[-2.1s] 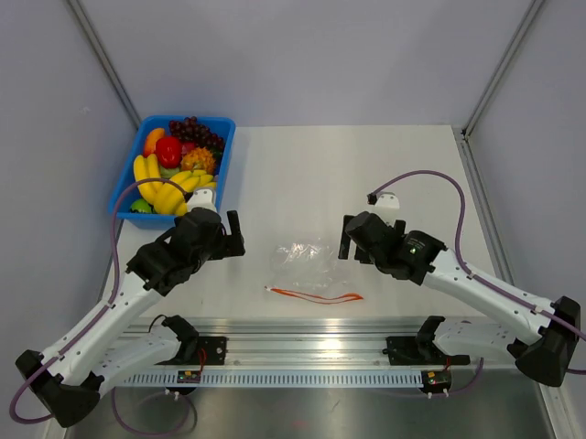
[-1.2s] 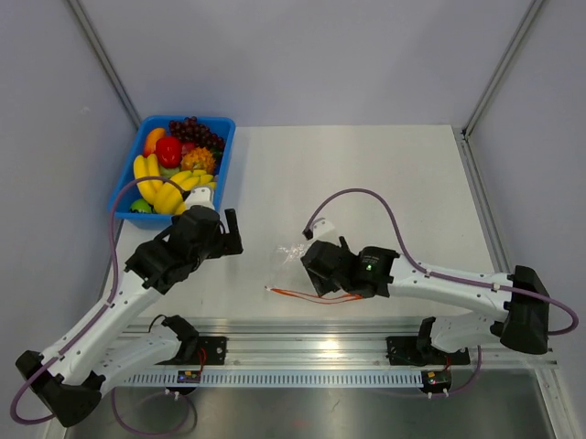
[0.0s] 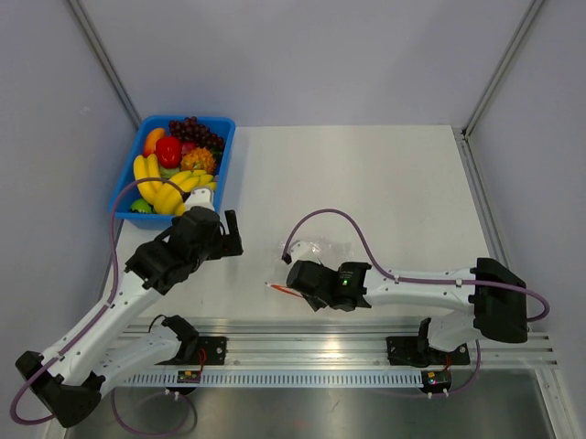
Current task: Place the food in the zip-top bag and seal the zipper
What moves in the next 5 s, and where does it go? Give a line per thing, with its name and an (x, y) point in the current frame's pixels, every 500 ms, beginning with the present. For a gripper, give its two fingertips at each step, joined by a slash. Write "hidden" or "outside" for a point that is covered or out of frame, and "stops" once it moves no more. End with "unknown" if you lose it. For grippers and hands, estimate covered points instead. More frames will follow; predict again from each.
clear zip-top bag with orange zipper: (314, 267) (320, 253) (327, 240) (329, 239) (331, 241) (333, 245) (339, 247) (347, 246) (352, 245) (350, 240) (339, 236)
robot's left gripper: (205, 242)/(239, 239) (204, 244)/(238, 240) (260, 244)/(288, 242) (277, 245)/(303, 243) (286, 241)/(309, 239) (297, 241)/(309, 240) (297, 240)/(311, 240) (303, 260)/(322, 261) (323, 248)/(325, 248) (312, 244)/(312, 244) (308, 243)/(308, 243)
robot's right gripper: (311, 296)/(321, 288) (321, 275)/(321, 275) (312, 241)/(312, 241) (310, 246)/(310, 246) (312, 247)/(312, 247) (315, 246)/(315, 246) (324, 245)/(324, 245) (327, 247)/(327, 247) (333, 245)/(333, 245) (357, 241)/(357, 241) (334, 239)/(334, 239)

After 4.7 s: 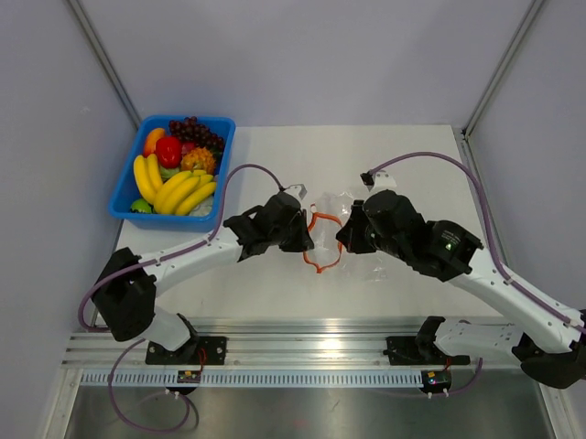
clear zip-top bag with orange zipper: (347, 236) (332, 235) (320, 230) (317, 223) (315, 223) (315, 224) (317, 226) (319, 225) (325, 225) stops
red bell pepper: (168, 152) (168, 152) (168, 152) (168, 152) (168, 152) (172, 157) (180, 169) hidden (182, 171) stops
blue bin of toy produce: (174, 172) (174, 172) (174, 172) (174, 172) (174, 172) (177, 177) (185, 189) stops
yellow banana bunch: (183, 193) (183, 193) (183, 193) (183, 193) hidden hidden hidden (197, 213) stops
robot's left gripper: (312, 245)/(312, 245) (298, 232)/(300, 232) (270, 225)/(293, 225) (227, 199)/(254, 197) (207, 204)/(231, 201) (215, 216)/(227, 214) (224, 233)/(237, 230) (192, 181)/(220, 175) (168, 175)/(200, 168) (164, 177)/(193, 169) (167, 165)/(195, 158)
robot's right gripper: (339, 235)/(339, 235) (326, 243)/(326, 243) (301, 227)/(301, 227) (309, 218)/(309, 218) (306, 221)/(306, 221) (308, 222)/(308, 222) (310, 225)/(310, 225) (313, 223)/(313, 223) (318, 223)/(318, 223) stops

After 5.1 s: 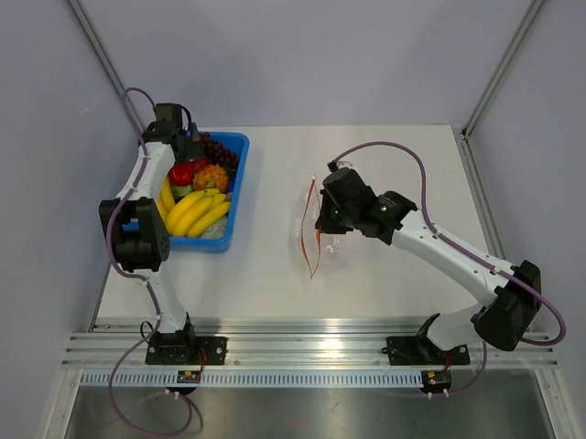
clear zip-top bag with orange zipper: (324, 227) (323, 227) (321, 229) (291, 205) (270, 205) (270, 208) (273, 219) (270, 217) (270, 217) (270, 214) (272, 219)
red bell pepper: (182, 171) (182, 171) (181, 173) (179, 167) (203, 189) (234, 198) (238, 199) (237, 201) (234, 203) (231, 207) (236, 207)
robot's left gripper: (168, 165)/(195, 158) (168, 167)/(195, 161) (169, 169)/(192, 163) (164, 160)/(189, 153) (190, 179)/(214, 175) (224, 190)/(244, 186) (229, 195)/(248, 191) (228, 194)/(247, 189) (225, 197)/(245, 193) (224, 200)/(244, 195) (231, 200)/(250, 195)
robot's right gripper: (318, 225)/(318, 225) (317, 226)/(317, 226) (316, 228)/(316, 228) (280, 202)/(280, 202) (255, 199)/(255, 199) (250, 204)/(250, 204) (254, 214)/(254, 214) (252, 207)/(252, 207) (250, 207)/(250, 207) (243, 204)/(243, 204) (245, 205)/(245, 205)

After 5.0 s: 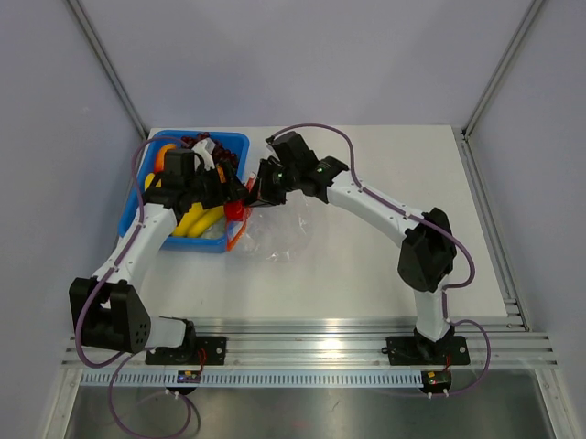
clear zip-top bag with orange zipper: (272, 219) (273, 225) (273, 226) (273, 229) (270, 232) (267, 231) (269, 218) (271, 212) stops
red bell pepper: (236, 207) (241, 209) (242, 213) (242, 219) stops
robot's left gripper: (232, 199)/(251, 194) (238, 202)/(255, 196) (236, 203)/(258, 196) (235, 205)/(257, 198) (233, 201)/(253, 196) (231, 200)/(248, 197) (236, 201)/(237, 200) (219, 225)/(220, 224) (217, 239)/(228, 232) (219, 234)/(228, 229) (222, 233)/(229, 230)

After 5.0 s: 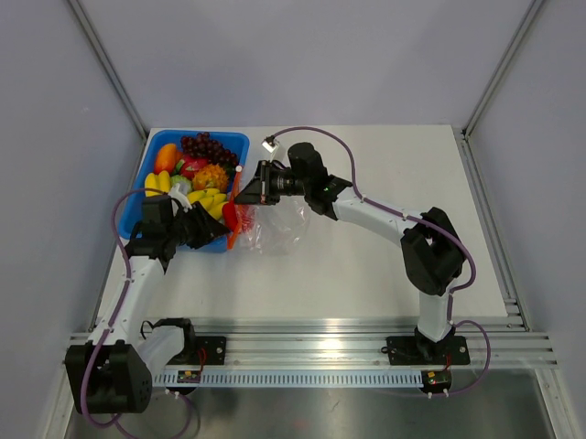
clear zip-top bag with orange zipper: (271, 212) (270, 213) (262, 215) (252, 217) (260, 217) (268, 224) (275, 219) (279, 193) (293, 246) (294, 233) (299, 235)
red bell pepper: (238, 217) (238, 217) (236, 210) (236, 202) (252, 217) (265, 233) (278, 225) (293, 211) (302, 258) (301, 243) (307, 245)
robot's left gripper: (223, 233)/(229, 229) (227, 232)/(231, 229) (232, 232)/(232, 232) (217, 206)/(217, 206) (237, 216)/(237, 216) (250, 222)/(250, 222) (252, 217)/(252, 217) (248, 203)/(248, 203) (255, 252)/(258, 251) (248, 227)/(267, 226) (258, 234)/(273, 232)
robot's right gripper: (235, 201)/(235, 201) (234, 202)/(234, 202) (234, 203)/(234, 203) (251, 191)/(251, 191) (274, 200)/(274, 200) (289, 218)/(289, 218) (297, 212)/(297, 212) (298, 179)/(298, 179) (306, 227)/(306, 227) (299, 218)/(299, 218) (298, 219)/(298, 219)

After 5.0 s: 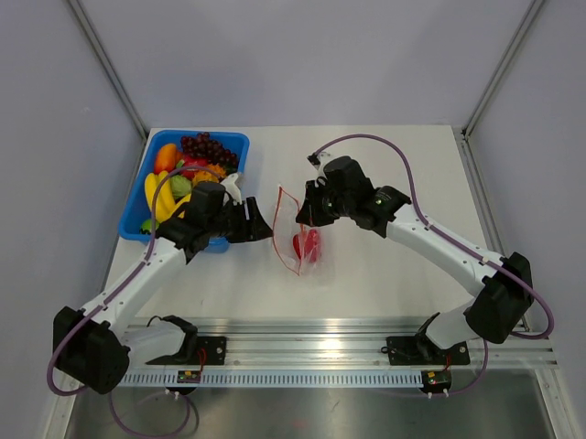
clear zip-top bag with orange zipper: (299, 235) (297, 235) (296, 235) (296, 236) (296, 237) (292, 238) (289, 238) stops
red bell pepper: (307, 245) (305, 247) (305, 248) (305, 249) (306, 250) (301, 250) (298, 249) stops
yellow banana bunch: (197, 213) hidden hidden hidden (197, 213) (197, 213) (197, 213) (194, 194) (191, 173) (213, 174) (251, 192)
robot's left gripper: (258, 234)/(273, 232) (249, 217)/(266, 215) (267, 229)/(276, 228) (262, 227)/(266, 227) (194, 194)/(222, 188) (185, 205)/(213, 208) (187, 201)/(213, 207) (190, 205)/(202, 208) (168, 175)/(184, 175) (192, 170)/(207, 170) (228, 182)/(239, 183)

